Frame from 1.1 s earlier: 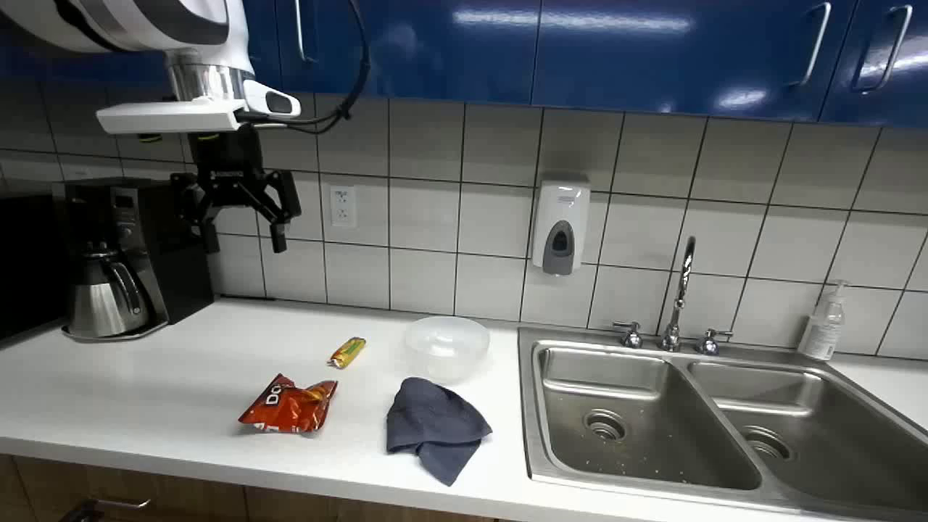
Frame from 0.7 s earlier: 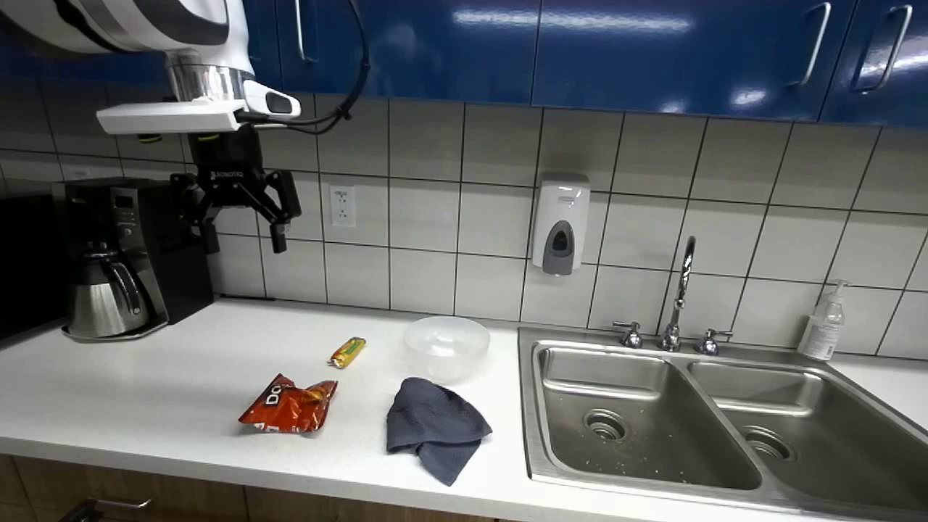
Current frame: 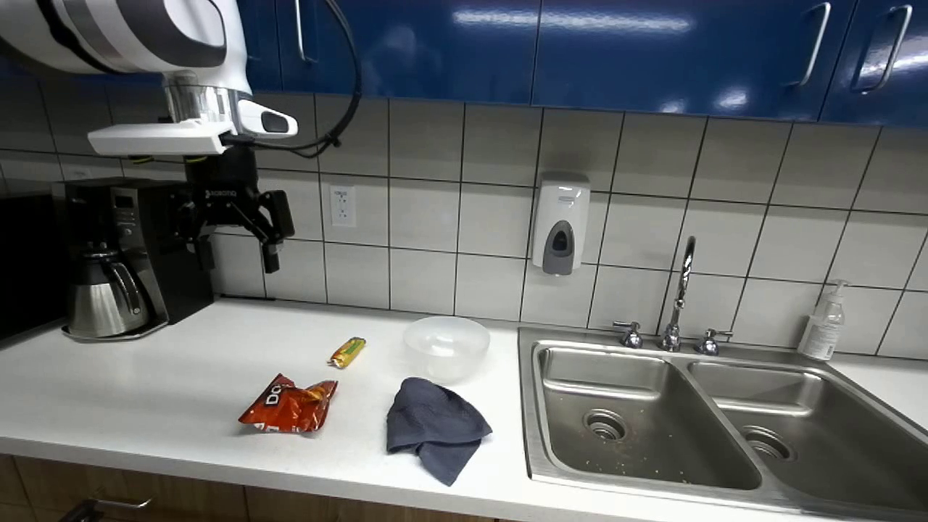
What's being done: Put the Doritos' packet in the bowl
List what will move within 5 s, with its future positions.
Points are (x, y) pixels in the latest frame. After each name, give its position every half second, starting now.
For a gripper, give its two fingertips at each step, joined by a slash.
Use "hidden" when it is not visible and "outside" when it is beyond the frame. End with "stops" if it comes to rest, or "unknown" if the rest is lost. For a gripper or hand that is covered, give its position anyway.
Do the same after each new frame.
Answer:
red Doritos packet: (289, 406) (289, 406) (289, 406) (289, 406) (289, 406) (289, 407) (289, 407) (293, 405) (298, 392) (301, 368) (321, 346)
gripper: (273, 271)/(210, 271) (265, 310)/(218, 303) (264, 348)/(238, 331) (288, 363)/(273, 342) (297, 375)/(289, 353) (288, 392)/(286, 370) (295, 408)/(296, 388) (301, 403)/(301, 395) (304, 387)/(304, 387) (303, 360)/(303, 359) (321, 332)/(320, 332)

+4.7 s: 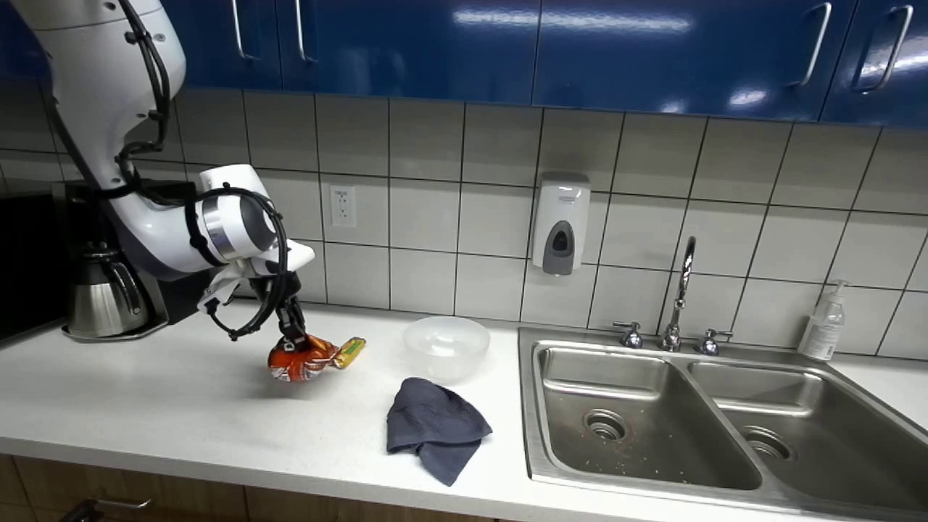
red Doritos packet: (302, 358) (331, 340) (362, 323) (399, 320) (434, 329) (458, 342) (463, 349) stops
gripper: (306, 350)/(305, 349) (331, 327)/(331, 327) (366, 315)/(366, 315) (401, 310)/(401, 309) (438, 322)/(438, 322) (462, 337)/(462, 336) (464, 340)/(465, 326) (458, 329)/(458, 309) (429, 320)/(423, 298) (385, 317)/(371, 296) (326, 313)/(301, 293)

